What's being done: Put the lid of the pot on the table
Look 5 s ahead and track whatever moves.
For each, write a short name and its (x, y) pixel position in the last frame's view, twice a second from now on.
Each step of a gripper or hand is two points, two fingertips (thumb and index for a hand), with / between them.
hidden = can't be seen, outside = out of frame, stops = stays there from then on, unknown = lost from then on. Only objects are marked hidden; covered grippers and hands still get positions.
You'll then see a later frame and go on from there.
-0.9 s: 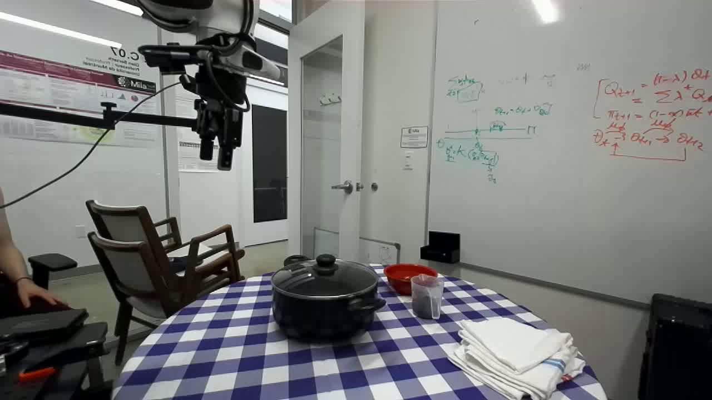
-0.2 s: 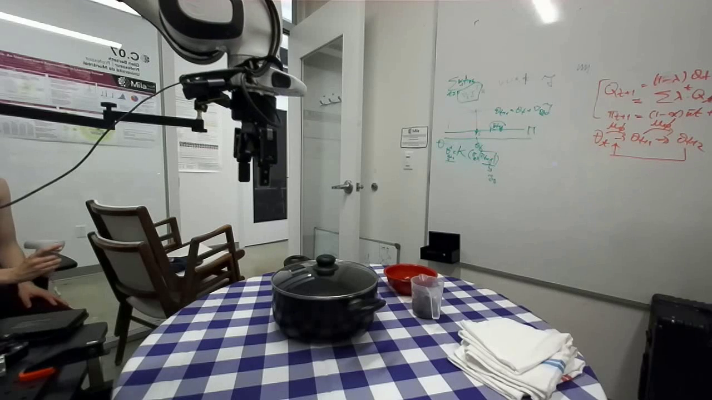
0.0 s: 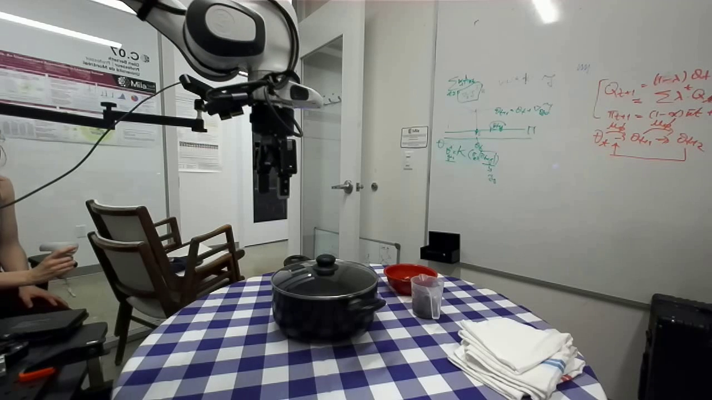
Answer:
glass pot lid with black knob: (325, 278) (325, 278) (325, 278) (325, 278) (325, 278) (325, 278) (325, 278) (331, 259) (326, 233) (289, 234) (225, 285)
human hand on the right: (71, 249)/(77, 250) (91, 265)/(94, 271) (89, 283)/(92, 291) (87, 291)/(88, 298) (86, 295)/(86, 303) (87, 298)/(85, 305) (86, 298)/(85, 305) outside outside outside outside
gripper: (284, 199)/(266, 195) (323, 208)/(302, 206) (339, 230)/(318, 225) (341, 251)/(320, 244) (338, 261)/(319, 253) (337, 267)/(318, 257) (331, 269)/(321, 262) (331, 264)/(321, 258) (345, 210)/(333, 207) (277, 207)/(275, 203) (188, 260)/(203, 246)

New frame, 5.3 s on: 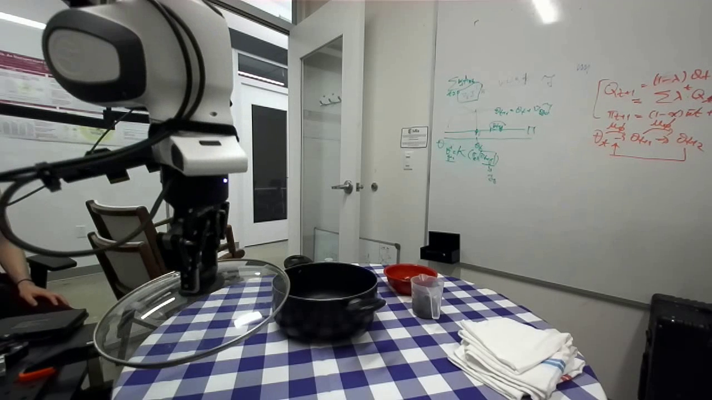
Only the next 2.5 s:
glass pot lid with black knob: (191, 312) (205, 353) (233, 368) (246, 385) (246, 391) (247, 397)
gripper: (192, 291)/(209, 274) (202, 337)/(221, 317) (236, 354)/(252, 334) (243, 379)/(259, 357) (240, 392)/(257, 368) (237, 383)/(266, 343)

